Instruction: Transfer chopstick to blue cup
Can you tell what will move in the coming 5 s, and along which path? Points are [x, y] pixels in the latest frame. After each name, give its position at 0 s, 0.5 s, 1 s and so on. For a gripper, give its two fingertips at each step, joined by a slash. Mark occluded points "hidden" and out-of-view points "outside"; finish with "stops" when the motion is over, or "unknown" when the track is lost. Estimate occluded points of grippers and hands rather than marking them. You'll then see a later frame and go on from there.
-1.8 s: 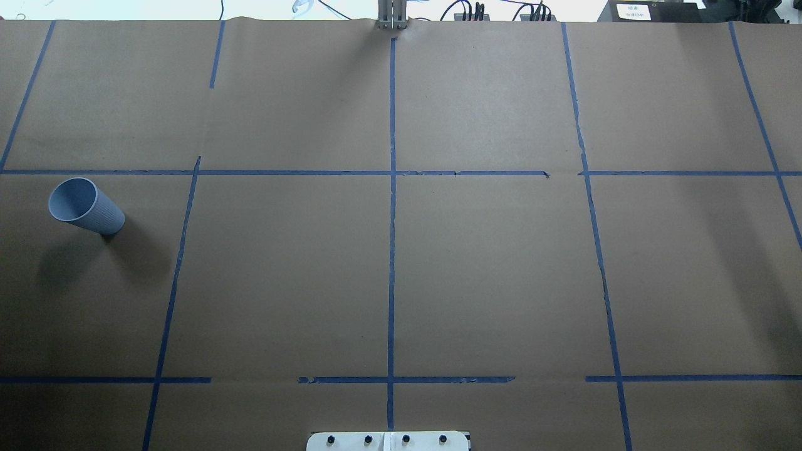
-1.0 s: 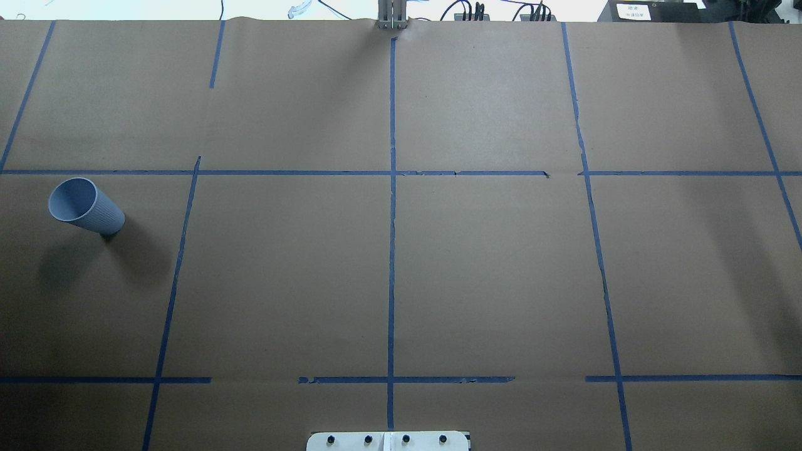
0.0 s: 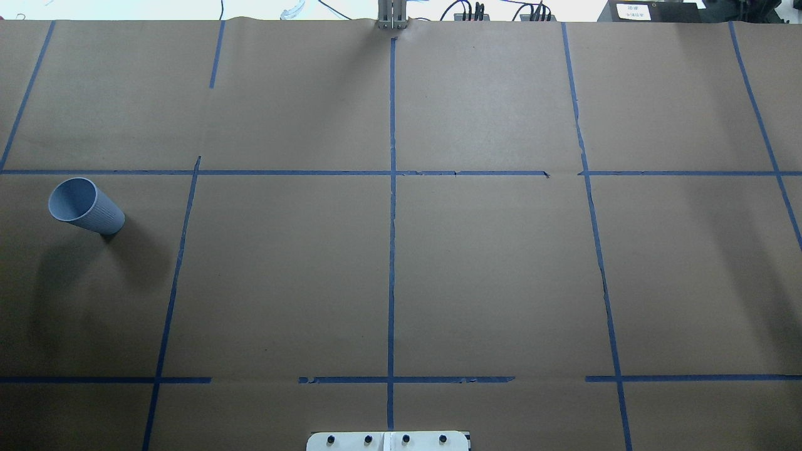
blue cup: [86, 207] [86, 207] [86, 207] [129, 203] [218, 194] [307, 185] [366, 184] [383, 194] [397, 201] stops
robot's left gripper: outside outside/[39, 172] [34, 198]/[80, 194] [50, 208]/[81, 206] [100, 183]/[102, 183] [263, 163]/[265, 162] [363, 200]/[365, 199] [379, 210]/[381, 209] [375, 210]/[378, 209] [363, 212]/[381, 207] [316, 200]/[363, 185]

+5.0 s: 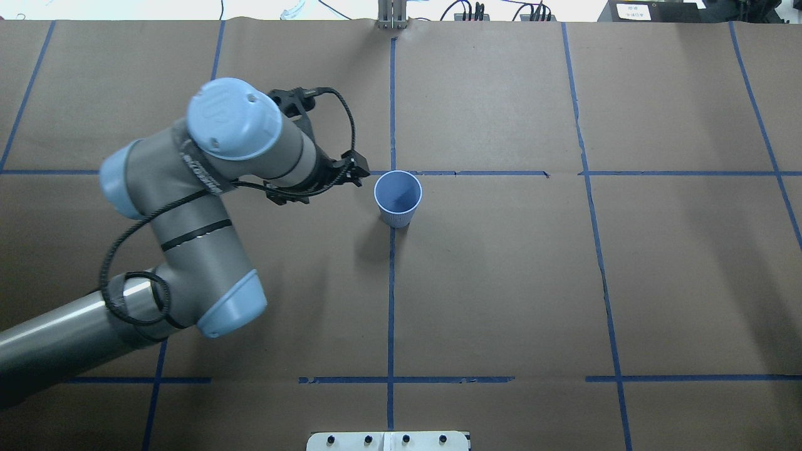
robot's left gripper: [312, 199]/[360, 183] [292, 186]/[340, 170] [291, 186]/[339, 170] [291, 185]/[339, 169] [290, 184]/[338, 167] [290, 183]/[338, 167] [290, 183]/[338, 166] [290, 182]/[338, 166] [290, 182]/[338, 165] [287, 176]/[335, 158] [275, 169]/[322, 152]
robot's right gripper: outside outside outside outside outside outside outside outside outside outside [599, 36]/[603, 37]

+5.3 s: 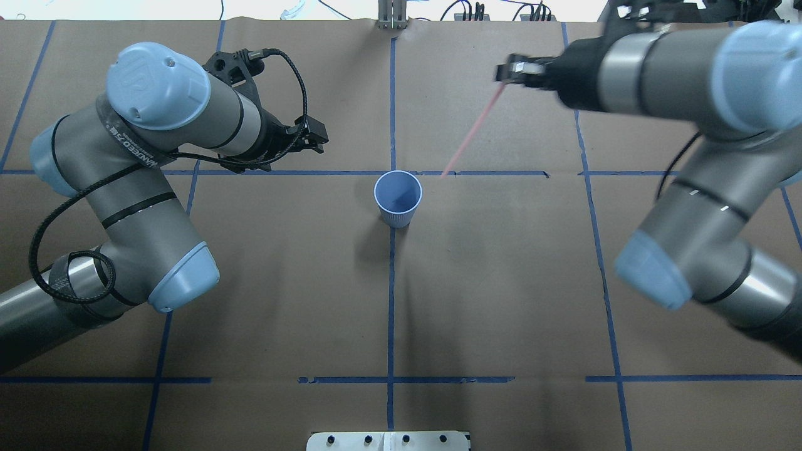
pink chopstick: [475, 127] [419, 150] [420, 159] [417, 175] stops
robot's left gripper: [271, 165]/[319, 149] [271, 165]/[318, 148] [271, 166]/[318, 149] [270, 165]/[318, 149] [236, 165]/[284, 152] [119, 157]/[169, 153] outside/[7, 139] outside outside outside outside
robot's right gripper: [490, 76]/[495, 77] [429, 109]/[435, 110] [426, 121]/[432, 121] [411, 141]/[433, 141] [417, 140]/[474, 138] [534, 118]/[587, 113] [731, 104]/[779, 92] outside outside outside outside

